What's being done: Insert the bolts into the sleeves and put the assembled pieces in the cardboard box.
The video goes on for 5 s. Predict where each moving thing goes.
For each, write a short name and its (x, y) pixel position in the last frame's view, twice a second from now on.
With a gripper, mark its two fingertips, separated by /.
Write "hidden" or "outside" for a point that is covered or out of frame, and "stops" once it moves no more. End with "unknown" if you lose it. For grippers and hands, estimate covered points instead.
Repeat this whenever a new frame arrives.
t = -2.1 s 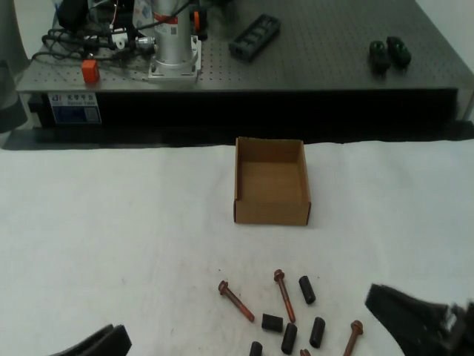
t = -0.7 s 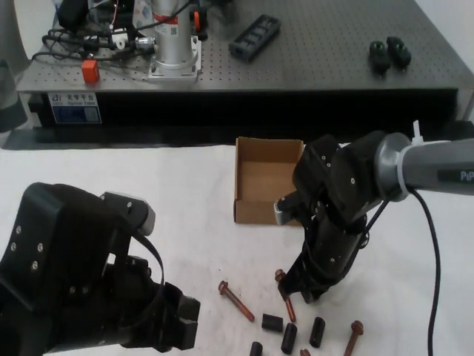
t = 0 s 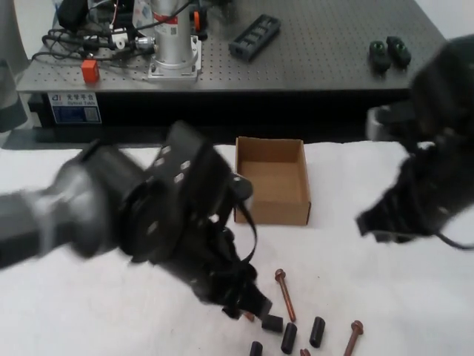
copper bolt: (353, 340) (353, 340) (347, 343) (337, 322) (320, 225) (327, 183) (329, 157) (331, 131) (316, 121) (252, 169) (251, 188)
black sleeve: (384, 232) (453, 329) hidden hidden (405, 318) (337, 258) (336, 203) (334, 148) (317, 115) (251, 163) (250, 185)
left gripper: (236, 313)/(231, 295) (333, 347)/(318, 336) (342, 346)/(330, 337) (343, 322)/(333, 315) (324, 219)/(315, 213) (333, 177)/(321, 171) (309, 185)/(288, 176) (285, 193)/(255, 182) (252, 210)/(222, 199) (200, 254)/(193, 249) (200, 257)/(193, 251)
right gripper: (378, 237)/(401, 237) (447, 333)/(464, 334) outside outside (395, 324)/(404, 313) (329, 265)/(339, 255) (328, 209)/(338, 201) (327, 153)/(338, 146) (310, 119)/(321, 113) (246, 161)/(259, 158) (256, 153)/(279, 151)

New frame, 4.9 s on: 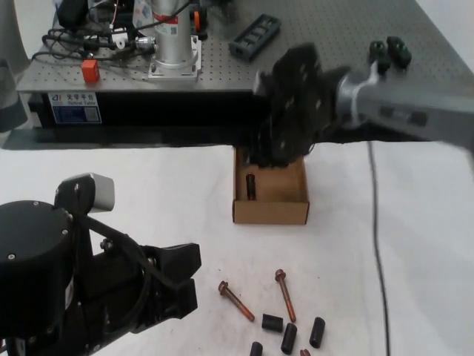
copper bolt: (285, 295) (285, 295) (307, 298) (362, 306) (416, 313) (394, 276) (351, 227) (324, 200) (318, 203) (317, 210) (311, 238)
black sleeve: (256, 353) (256, 353) (256, 353) hidden hidden hidden hidden (304, 277) (310, 276) (310, 278) (307, 278)
left gripper: (200, 257)/(193, 251) (205, 257)/(188, 251) (220, 272)/(189, 267) (239, 310)/(209, 305) (259, 348)/(229, 343) (281, 333)/(256, 326) (303, 306)/(285, 294) (319, 289)/(304, 275) (324, 288)/(309, 274) (325, 290)/(310, 276) (322, 284)/(306, 271)
right gripper: (246, 160)/(267, 159) (277, 199)/(297, 195) (299, 293)/(313, 287) (356, 302)/(369, 295) (412, 311)/(425, 303) (388, 270)/(400, 263) (343, 217)/(355, 210) (315, 186)/(326, 180) (310, 189)/(321, 183) (309, 194)/(320, 189) (305, 209)/(317, 202)

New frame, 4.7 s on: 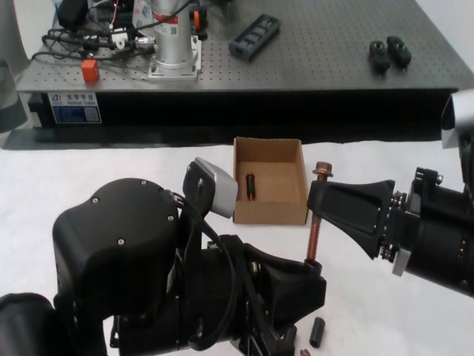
copper bolt: (317, 214) (306, 254) (282, 227) (260, 160) (266, 178) (266, 183) (266, 187) (266, 187) (266, 187) (266, 187) hidden
black sleeve: (310, 280) (304, 277) (283, 223) (260, 153) (267, 171) (267, 178) (267, 184) (267, 184) (267, 184) (267, 184) hidden
black sleeve: (317, 332) (317, 332) (317, 332) (317, 332) (317, 332) (317, 332) (324, 329) (357, 312) (391, 296) (403, 291) (383, 305)
left gripper: (324, 291)/(309, 277) (320, 279)/(305, 267) (294, 224)/(281, 215) (265, 159)/(254, 155) (261, 167)/(246, 165) (231, 160)/(208, 156) (214, 168)/(186, 163) (248, 240)/(224, 236) (283, 312)/(262, 309) (301, 332)/(283, 329) (295, 273)/(280, 269)
right gripper: (310, 197)/(321, 191) (303, 217)/(315, 209) (325, 231)/(336, 223) (366, 251)/(374, 244) (360, 286)/(372, 280) (341, 308)/(360, 304) (331, 323)/(356, 321) (358, 310)/(382, 308) (385, 297)/(407, 296) (393, 295)/(413, 293) (374, 309)/(390, 305)

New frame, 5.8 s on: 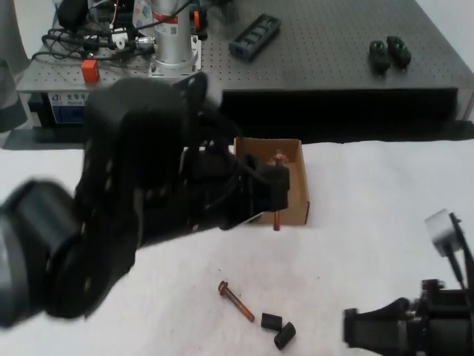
copper bolt: (278, 191) (287, 188) (297, 186) (312, 184) (298, 158) (276, 170) (293, 188) hidden hidden hidden hidden
black sleeve: (350, 326) (323, 277) (295, 228) (312, 191) (298, 151) (275, 163) (293, 185) hidden hidden hidden hidden
black sleeve: (284, 336) (284, 336) (284, 336) (284, 336) (284, 336) (284, 336) (284, 336) (284, 336) (283, 338) (229, 297) (142, 238)
black sleeve: (272, 322) (272, 322) (272, 322) (272, 322) (272, 322) (272, 322) hidden (272, 322) hidden hidden (272, 284)
left gripper: (286, 179)/(274, 174) (297, 178)/(286, 173) (307, 177)/(297, 172) (301, 196)/(268, 182) (265, 266)/(233, 249) (227, 341)/(216, 314) (281, 351)/(258, 346) (295, 349)/(278, 337) (290, 349)/(276, 340) (236, 305)/(222, 295) (152, 244)/(138, 231)
right gripper: (344, 332)/(354, 323) (316, 282)/(326, 274) (287, 233)/(298, 225) (303, 193)/(315, 187) (292, 154)/(304, 150) (270, 167)/(281, 165) (285, 100)/(308, 99) (354, 154)/(373, 145) (354, 163)/(372, 150) (316, 203)/(335, 194) (251, 271)/(268, 266)

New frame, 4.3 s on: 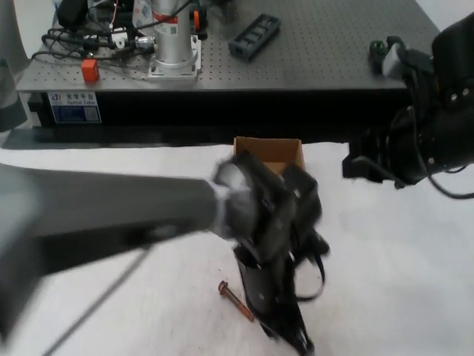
copper bolt: (236, 301) (236, 301) (236, 301) (233, 289) (271, 139) (299, 105) (303, 108) (301, 111) (299, 119) (291, 122) (283, 145)
black sleeve: (279, 329) (154, 248) (123, 223) (127, 222) (204, 190) (279, 198) (293, 195) (292, 187) (290, 175) (288, 144) (283, 138)
left gripper: (284, 339)/(270, 332) (164, 254)/(150, 240) (135, 228)/(118, 218) (139, 227)/(121, 218) (215, 199)/(200, 188) (291, 208)/(276, 194) (305, 206)/(290, 191) (305, 198)/(290, 183) (303, 183)/(288, 170) (296, 151)/(282, 143) (288, 145)/(276, 141)
right gripper: (352, 170)/(370, 156) (263, 253)/(282, 250) (234, 297)/(247, 290) (227, 291)/(238, 283) (262, 136)/(273, 128) (289, 100)/(301, 92) (293, 100)/(304, 91) (291, 103)/(303, 94) (305, 126)/(316, 117) (374, 198)/(382, 187) (430, 259)/(436, 247)

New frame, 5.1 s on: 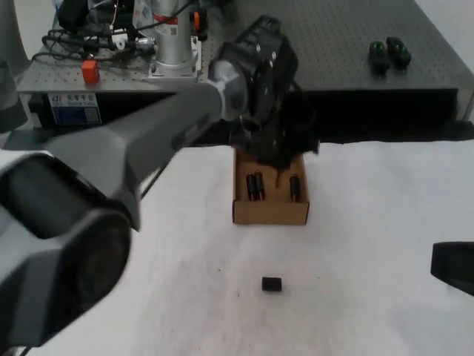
copper bolt: (281, 165) (274, 187) hidden hidden hidden (271, 197) (271, 197) (271, 197) hidden hidden hidden
black sleeve: (281, 158) (274, 183) hidden hidden hidden (271, 194) (271, 194) (271, 194) hidden hidden hidden
copper bolt: hidden hidden hidden hidden hidden hidden hidden (219, 268) (170, 262) (146, 262) (151, 264)
left gripper: (287, 164)/(274, 161) (276, 154)/(260, 145) (276, 240)/(262, 227) (293, 333)/(281, 326) outside outside outside (228, 263)/(218, 254) (182, 256)/(169, 247) (160, 255)/(146, 245) (165, 257)/(151, 247)
right gripper: (431, 263)/(437, 251) (428, 268)/(434, 257) (426, 284)/(431, 273) (433, 298)/(437, 287) (438, 303)/(443, 291) (439, 306)/(443, 295) (432, 307)/(436, 295) (393, 290)/(400, 279) (299, 277)/(315, 285) (261, 277)/(278, 291) (267, 289)/(277, 286)

